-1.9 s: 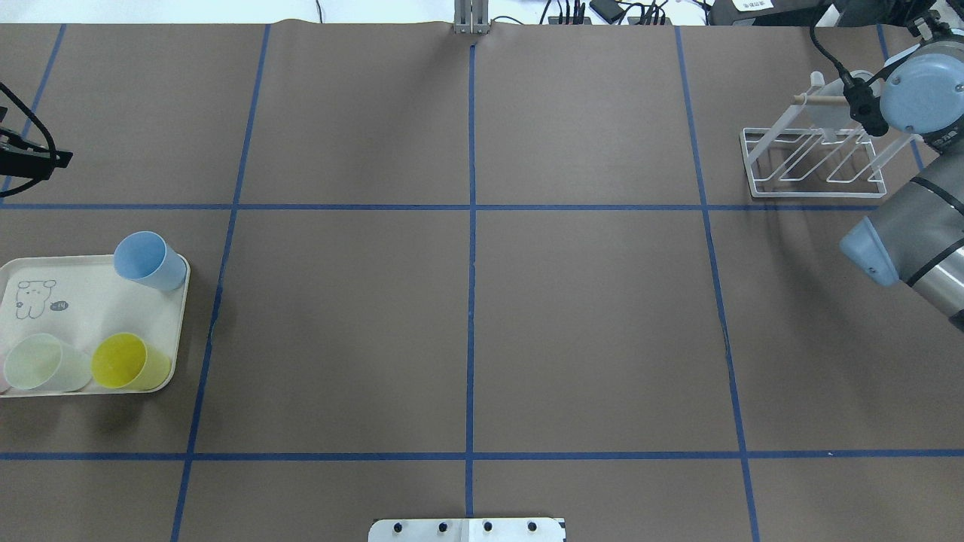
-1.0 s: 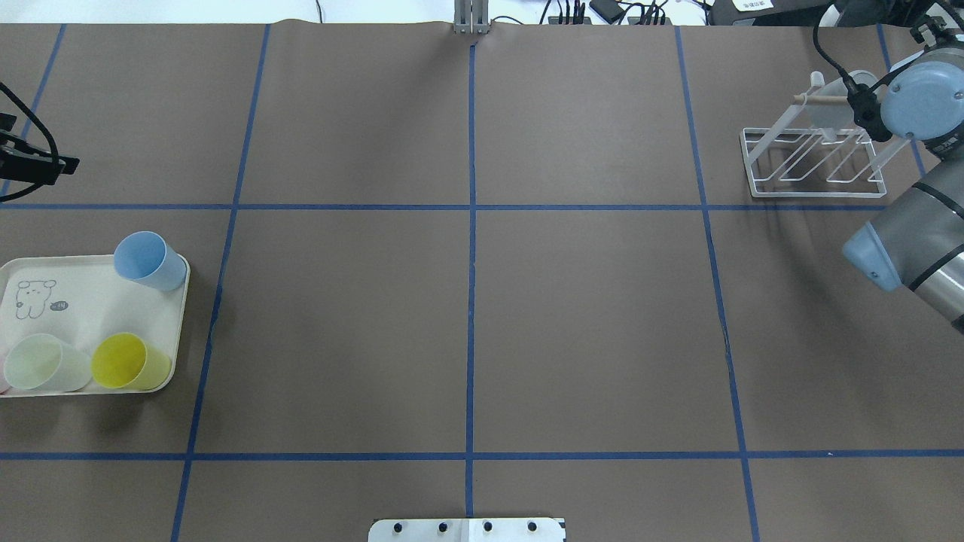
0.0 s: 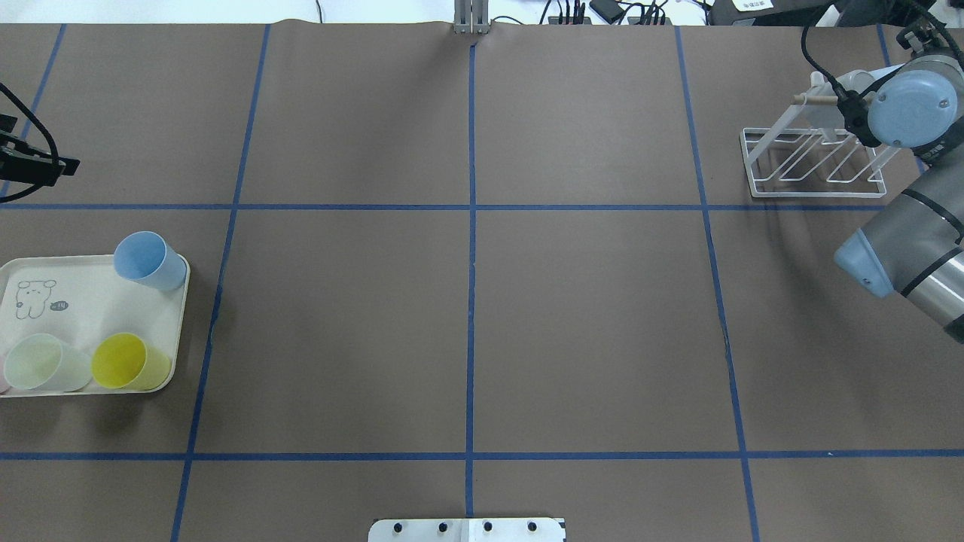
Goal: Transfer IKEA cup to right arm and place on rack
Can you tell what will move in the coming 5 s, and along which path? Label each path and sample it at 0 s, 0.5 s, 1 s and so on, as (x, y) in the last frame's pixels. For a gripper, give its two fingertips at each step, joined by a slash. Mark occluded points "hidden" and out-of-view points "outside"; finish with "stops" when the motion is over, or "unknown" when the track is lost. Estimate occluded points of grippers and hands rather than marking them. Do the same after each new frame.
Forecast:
light blue cup: (149, 260) (149, 260) (149, 260) (149, 260) (149, 260) (149, 260) (150, 260) (152, 260) (152, 260) (154, 258) (144, 227)
robot's left gripper: (16, 126)/(73, 166) (17, 126)/(74, 166) (17, 126)/(74, 166) (18, 126)/(74, 166) (22, 131)/(78, 168) (46, 169)/(99, 196) (94, 214)/(142, 234) (112, 235)/(145, 250) (122, 243)/(140, 251) (130, 246)/(131, 246) (117, 213)/(118, 213)
robot's right gripper: (958, 79)/(931, 40) (957, 81)/(925, 33) (949, 66)/(918, 15) (898, 65)/(894, 0) (812, 107)/(846, 42) (738, 134)/(780, 84) (718, 143)/(759, 96) (710, 155)/(750, 107) (708, 159)/(747, 111) (704, 160)/(742, 112) (689, 174)/(724, 127)

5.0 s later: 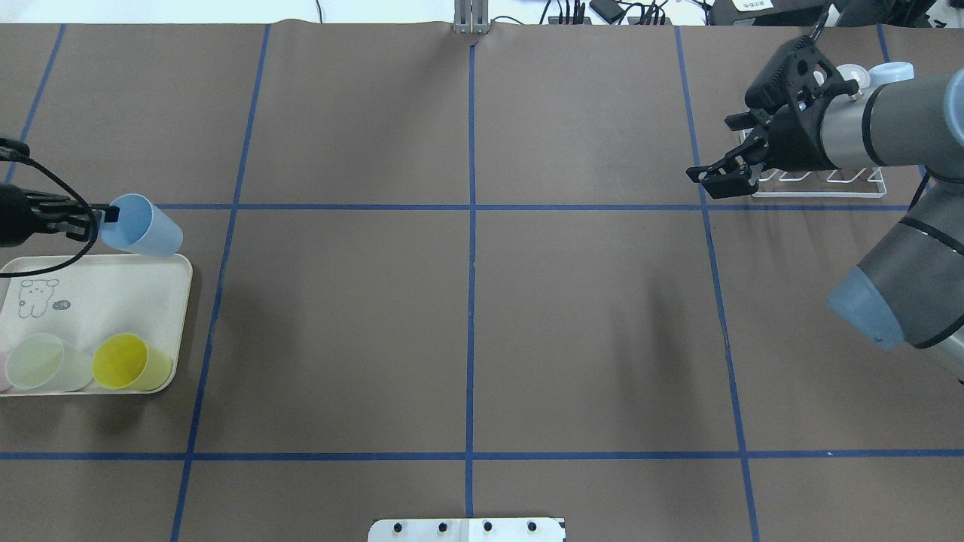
light blue cup: (143, 226) (209, 193) (307, 194) (399, 217) (428, 232) (436, 247) (443, 262) (447, 262) (448, 260) (452, 252) (472, 221)
robot's left gripper: (117, 211)/(118, 212) (162, 178)/(163, 178) (284, 186)/(285, 186) (375, 220)/(375, 220) (394, 230)/(394, 229) (403, 246)/(404, 246) (411, 259)/(411, 259) (416, 261)/(417, 261) (416, 261)/(417, 260) (410, 258)/(428, 250) (360, 241)/(401, 226)
robot's right gripper: (688, 176)/(722, 128) (646, 207)/(674, 160) (546, 224)/(576, 177) (478, 273)/(507, 220) (454, 302)/(480, 243) (449, 309)/(474, 248) (448, 308)/(473, 247) (448, 306)/(472, 247) (448, 299)/(467, 251) (448, 296)/(466, 252) (469, 260)/(488, 218)

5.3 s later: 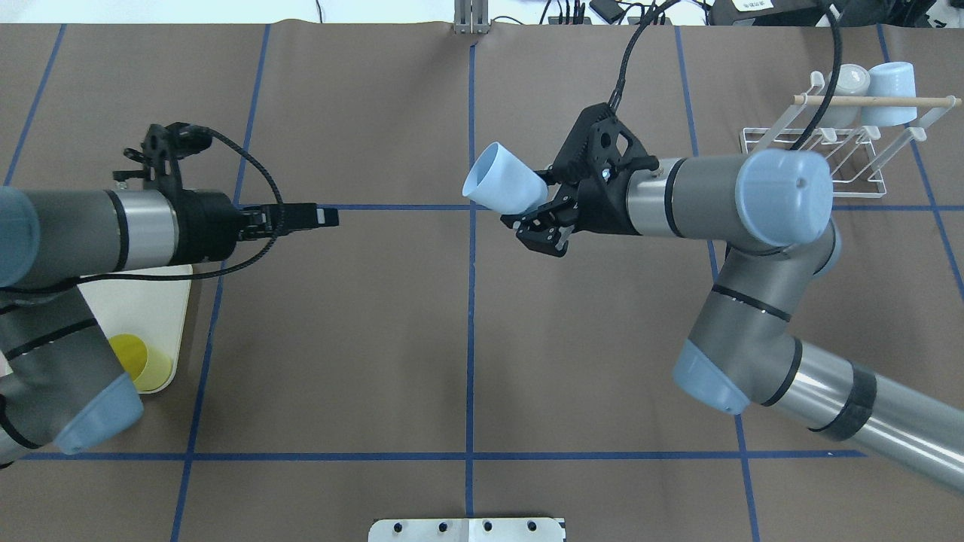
light blue cup: (505, 181) (611, 109) (717, 35) (771, 3) hidden hidden hidden hidden hidden hidden hidden
robot's left gripper: (292, 222)/(334, 216) (146, 169)/(198, 183) (12, 139)/(63, 170) outside/(47, 171) stops
robot's right gripper: (508, 219)/(529, 180) (615, 151)/(636, 110) (740, 52)/outside outside (892, 18)/outside (875, 35)/outside (868, 46)/(848, 8) (861, 56)/(842, 18) (852, 63)/(834, 25) (849, 50)/(830, 12) (849, 54)/(830, 15)

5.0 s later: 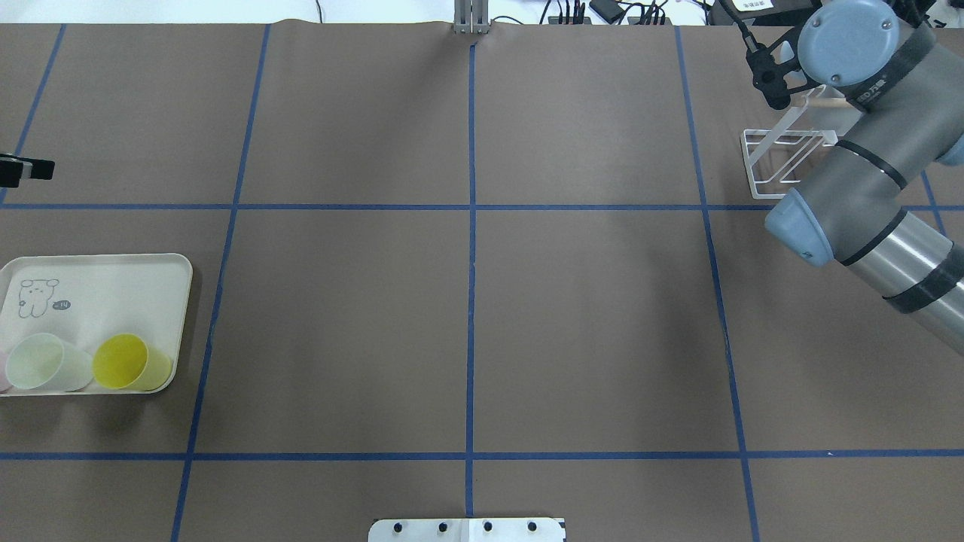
light blue cup: hidden hidden (825, 81) (821, 88) (815, 97) (805, 103) (793, 108) stops
robot's left gripper: (1, 142)/(51, 170) (3, 141)/(53, 167) (4, 140)/(55, 165) (5, 140)/(55, 165) (5, 139)/(55, 164) (5, 140)/(55, 165) (4, 141)/(54, 166) (3, 142)/(53, 167) (21, 161)/(70, 186) (33, 222)/(84, 247) outside/(53, 307)
robot's right gripper: (850, 54)/(831, 15) (860, 72)/(845, 32) (862, 78)/(848, 38) (860, 83)/(847, 43) (854, 90)/(842, 50) (842, 99)/(830, 59) (836, 99)/(820, 42) (800, 65)/(794, 1) (725, 79)/(752, 13) (632, 122)/(672, 70) (613, 136)/(653, 86)

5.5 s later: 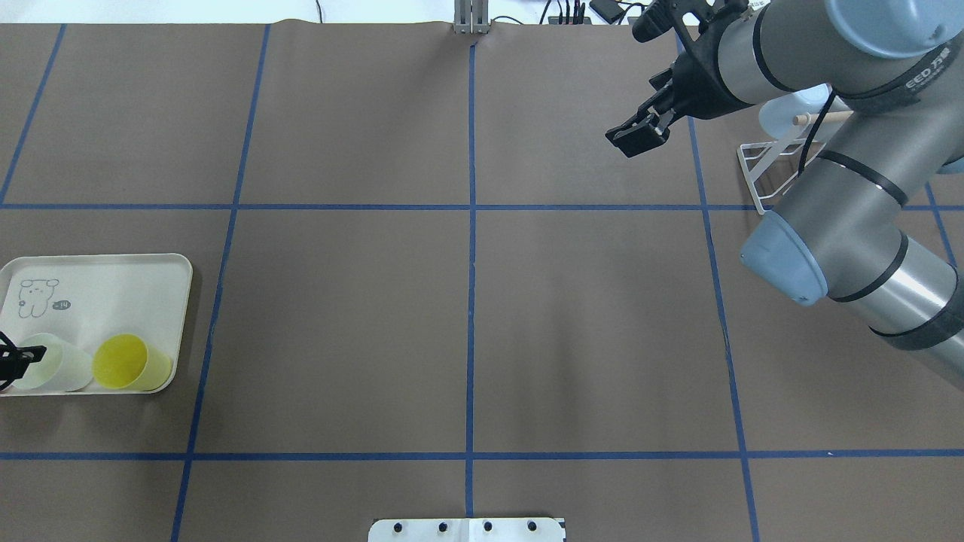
pale cream cup: (50, 363) (51, 361) (53, 360) (53, 351) (44, 297) (35, 244) (123, 229) (231, 221) (338, 214) (385, 224) (409, 233)
robot's left gripper: outside/(41, 352) outside/(38, 368) (26, 344)/(46, 357) (46, 345)/(49, 347) (19, 315)/(21, 317) outside (83, 171)/(85, 171) (196, 176)/(198, 176) (317, 211)/(319, 211) (382, 224)/(385, 224) (397, 232)/(399, 232)
robot's right gripper: (612, 139)/(651, 90) (613, 141)/(652, 91) (615, 143)/(654, 94) (616, 144)/(654, 95) (612, 148)/(650, 99) (580, 169)/(613, 120) (552, 199)/(576, 149) (509, 231)/(531, 176) (469, 266)/(492, 204) (447, 289)/(470, 224) (441, 299)/(464, 234)

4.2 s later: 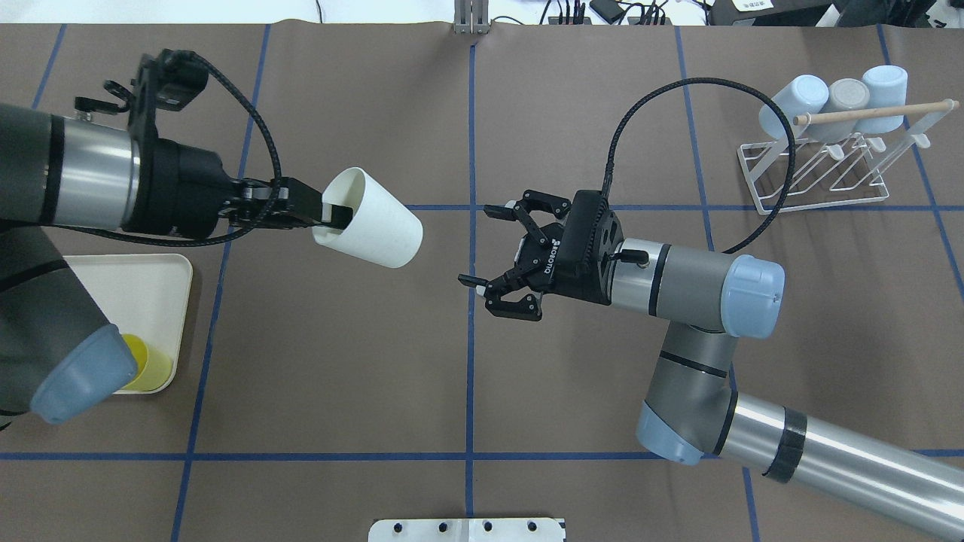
pale cream cup: (369, 218) (393, 227) (416, 235) (428, 245) (435, 256) (437, 256) (437, 256) (438, 255) (439, 253) (467, 251) (535, 216)
robot's left gripper: (349, 218)/(351, 218) (387, 226)/(389, 226) (400, 236)/(403, 235) (411, 249)/(413, 249) (415, 257)/(417, 256) (416, 259)/(418, 259) (416, 259)/(418, 259) (416, 259)/(420, 259) (406, 255)/(430, 252) (353, 215)/(402, 207) (230, 186)/(279, 194)
robot's right gripper: (460, 276)/(483, 213) (444, 293)/(467, 228) (440, 301)/(462, 235) (439, 303)/(462, 236) (439, 303)/(461, 236) (439, 302)/(460, 238) (438, 292)/(454, 244) (438, 290)/(454, 242) (441, 289)/(457, 241) (460, 290)/(476, 243) (533, 259)/(549, 215)

